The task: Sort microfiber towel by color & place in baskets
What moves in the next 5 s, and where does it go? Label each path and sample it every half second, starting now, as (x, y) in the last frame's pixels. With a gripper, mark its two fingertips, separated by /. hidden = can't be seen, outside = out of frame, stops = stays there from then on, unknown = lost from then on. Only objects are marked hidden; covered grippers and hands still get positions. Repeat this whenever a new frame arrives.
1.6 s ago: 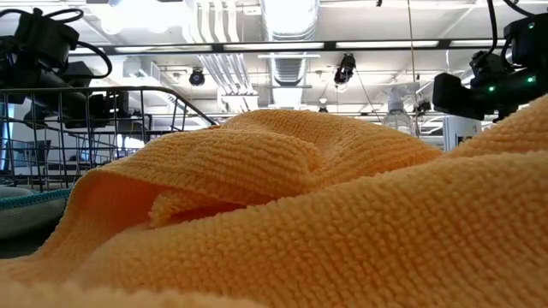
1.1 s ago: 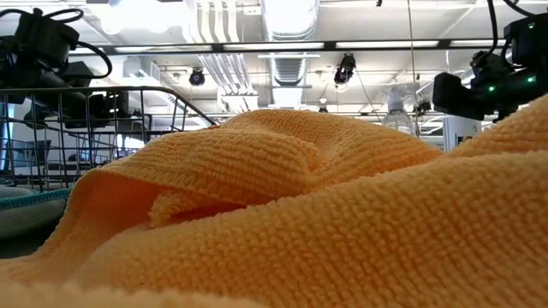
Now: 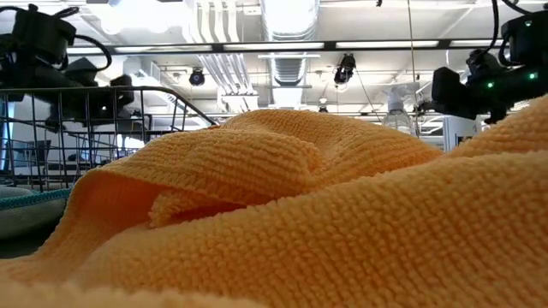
left gripper: (134, 115)/(128, 117) (144, 111)/(139, 113) (153, 108)/(148, 110) (151, 109)/(147, 111) (152, 101)/(147, 103) (152, 93)/(148, 95) stops
right gripper: (433, 110)/(438, 111) (432, 108)/(443, 110) (434, 124)/(445, 124) (455, 113)/(465, 110) (467, 123)/(479, 123) (479, 133)/(493, 135) (485, 135)/(500, 137) (488, 137)/(509, 140) (486, 154)/(513, 158) (486, 169)/(516, 173) (490, 178)/(511, 181)

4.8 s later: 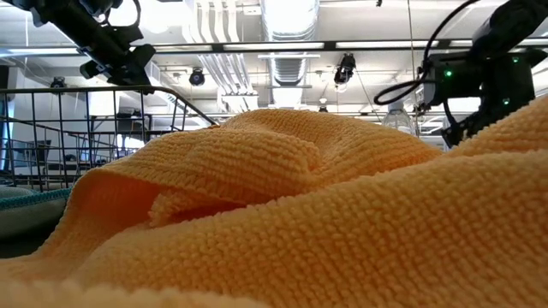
orange towel with white tag: hidden hidden hidden hidden (362, 102) (302, 76) (255, 77) (243, 98) (215, 107) (192, 114) hidden
left gripper: (154, 92)/(150, 94) (154, 92)/(150, 94) (153, 94)/(149, 96) (152, 96)/(148, 97) (152, 97)/(147, 98) (151, 95)/(147, 96) (147, 88)/(143, 90) (144, 79)/(139, 81) stops
right gripper: (488, 176)/(517, 181) (494, 180)/(503, 181) (482, 175)/(487, 177) (418, 127)/(423, 129) (359, 74)/(363, 76) (310, 39)/(314, 41) (266, 38)/(270, 40) (251, 60)/(254, 62) (225, 72)/(228, 75) (204, 84)/(208, 87) (220, 98)/(226, 104)

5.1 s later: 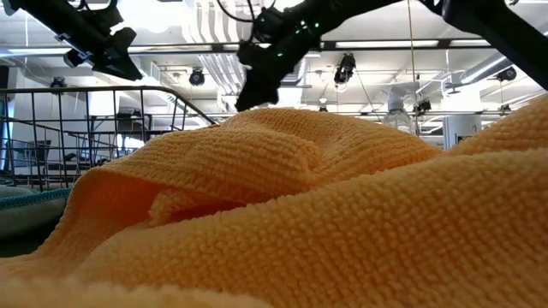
right gripper: (235, 106)/(240, 112) (283, 130)/(300, 132) (298, 147)/(317, 148) (301, 153)/(320, 154) (305, 163)/(325, 164) (310, 173)/(329, 174) (316, 174)/(322, 175) (320, 175)/(325, 176) (305, 156)/(310, 158) (281, 127)/(285, 129) (243, 80)/(247, 82)

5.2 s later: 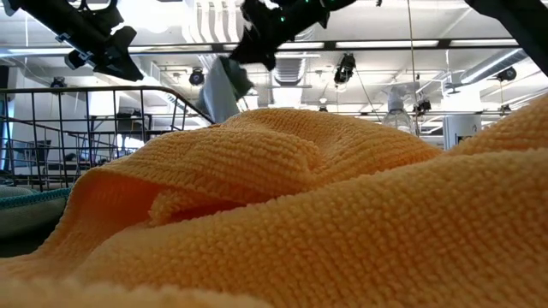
gray towel with teal trim: (225, 99) (201, 69) (137, 43) (145, 66) (143, 96) (128, 134) (125, 142) stops
left gripper: (144, 77)/(139, 80) (144, 77)/(139, 80) (144, 78)/(139, 80) (143, 79)/(138, 81) (142, 80)/(137, 82) (142, 80)/(137, 82) (143, 80)/(138, 82) (145, 80)/(140, 82) (146, 80)/(141, 83) (148, 87)/(143, 89) (150, 91)/(145, 92)
right gripper: (229, 57)/(232, 60) (193, 0)/(198, 1) outside outside outside (178, 28)/(182, 47) (244, 102)/(251, 112) (263, 129)/(278, 136) (274, 149)/(296, 154) (284, 165)/(300, 168) (289, 169)/(295, 169)

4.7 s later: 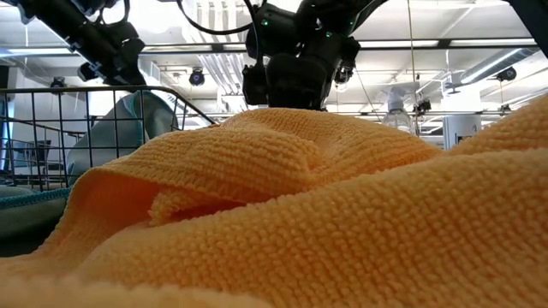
plain orange towel: hidden hidden (226, 135) (213, 96) (203, 71) (200, 85) (192, 98) (187, 102) (179, 132) (176, 142) (176, 142)
right gripper: (289, 169)/(295, 169) (289, 169)/(295, 169) (252, 124)/(257, 126) (212, 38)/(216, 39) (207, 5)/(211, 6) (202, 30)/(205, 33) (185, 49)/(188, 52) (180, 52)/(193, 60) (199, 89)/(206, 98) (265, 132)/(288, 135) (273, 154)/(299, 157)

